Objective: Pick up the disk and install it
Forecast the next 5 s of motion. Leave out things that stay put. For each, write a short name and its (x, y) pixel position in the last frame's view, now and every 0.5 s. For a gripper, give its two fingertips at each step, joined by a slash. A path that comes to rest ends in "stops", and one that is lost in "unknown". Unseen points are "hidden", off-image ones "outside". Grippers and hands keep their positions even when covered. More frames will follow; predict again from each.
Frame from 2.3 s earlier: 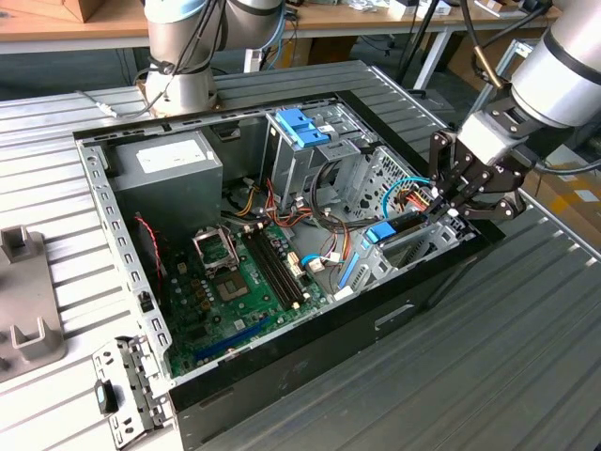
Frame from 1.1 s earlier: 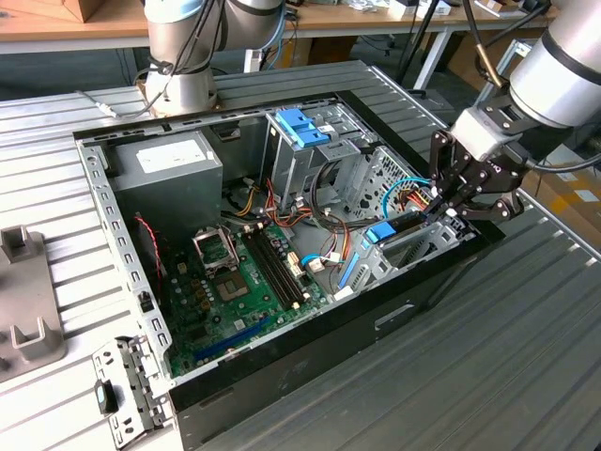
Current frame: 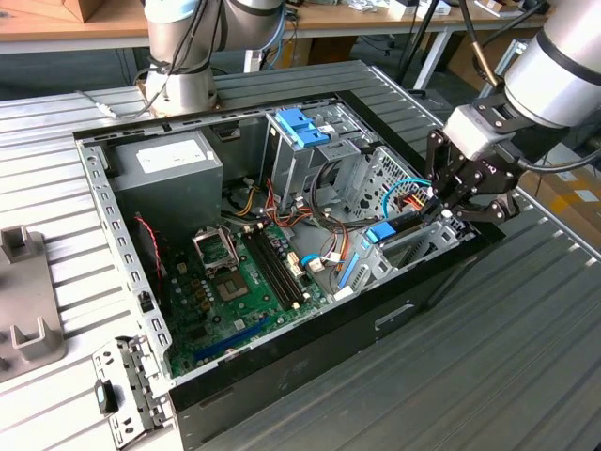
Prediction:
gripper: (432, 211)/(436, 216) (430, 211)/(434, 216) (426, 209)/(430, 214) (421, 207)/(425, 212) (417, 206)/(420, 211) (414, 207)/(417, 212) stops

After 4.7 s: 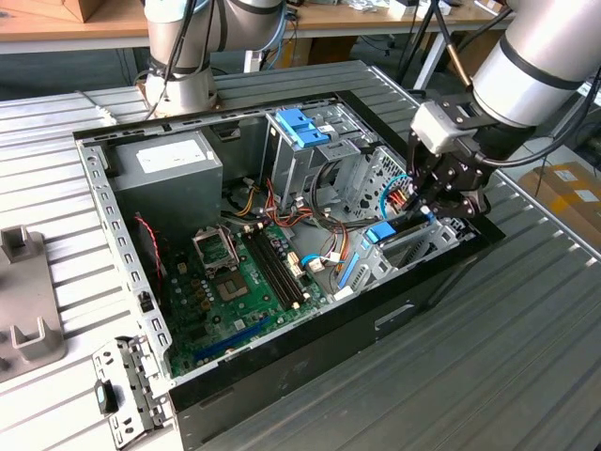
gripper: (414, 208)/(417, 213) (413, 211)/(416, 216) (413, 200)/(423, 214) (428, 202)/(428, 202) (428, 202)/(428, 202) (426, 204)/(426, 204) (425, 206)/(425, 206) (424, 207)/(424, 207) (425, 205)/(425, 205) (429, 200)/(429, 200) (433, 198)/(433, 198)

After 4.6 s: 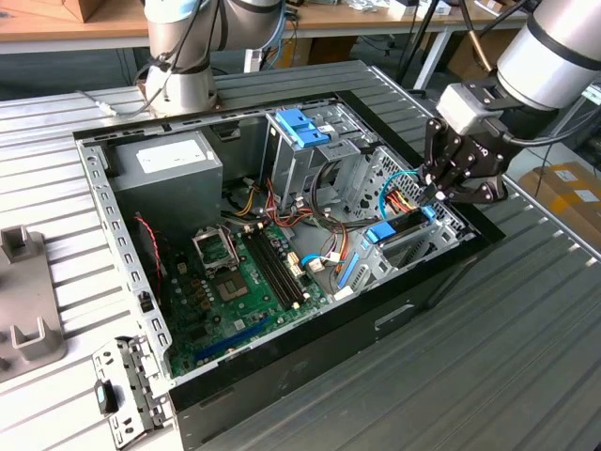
gripper: (429, 200)/(430, 200) (433, 197)/(434, 197) (440, 190)/(440, 190) (442, 187)/(442, 187) (442, 186)/(442, 187) (442, 186)/(442, 187) (442, 186)/(442, 187) (439, 183)/(445, 191) (436, 177)/(450, 196) (431, 171)/(448, 193) (419, 159)/(434, 180)

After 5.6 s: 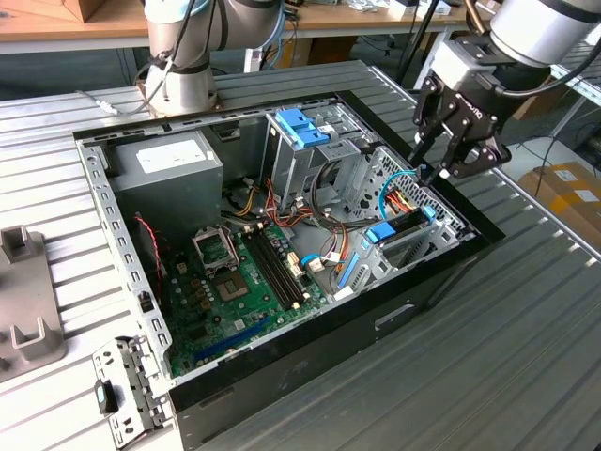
blue SATA cable: (400, 182) (400, 182) (400, 182) (400, 182) (400, 182) (399, 183) (398, 185) (397, 185) (397, 186) (393, 191) (391, 194)
gripper: (418, 159)/(434, 181) (422, 163)/(438, 185) (422, 165)/(438, 186) (418, 166)/(435, 188) (417, 167)/(433, 189) (417, 167)/(433, 189) (420, 173)/(428, 184) (420, 173)/(428, 183) (420, 175)/(428, 185) (419, 180)/(426, 191) (411, 187)/(418, 197)

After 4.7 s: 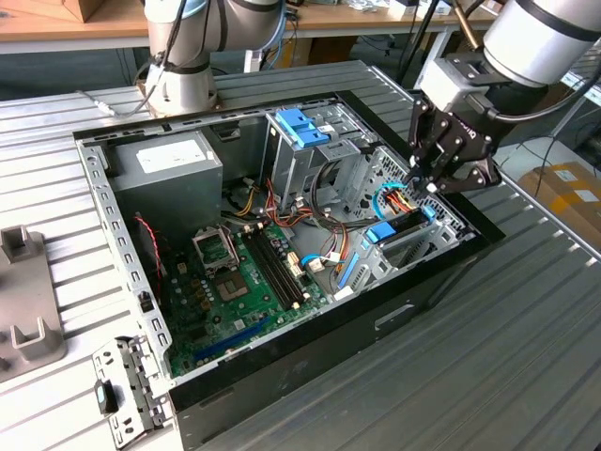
gripper: (414, 184)/(422, 194) (412, 190)/(419, 201) (413, 194)/(420, 204) (411, 197)/(417, 208) (413, 202)/(420, 213) (413, 202)/(420, 213) (411, 197)/(423, 217) (411, 198)/(423, 218) (413, 195)/(426, 215) stops

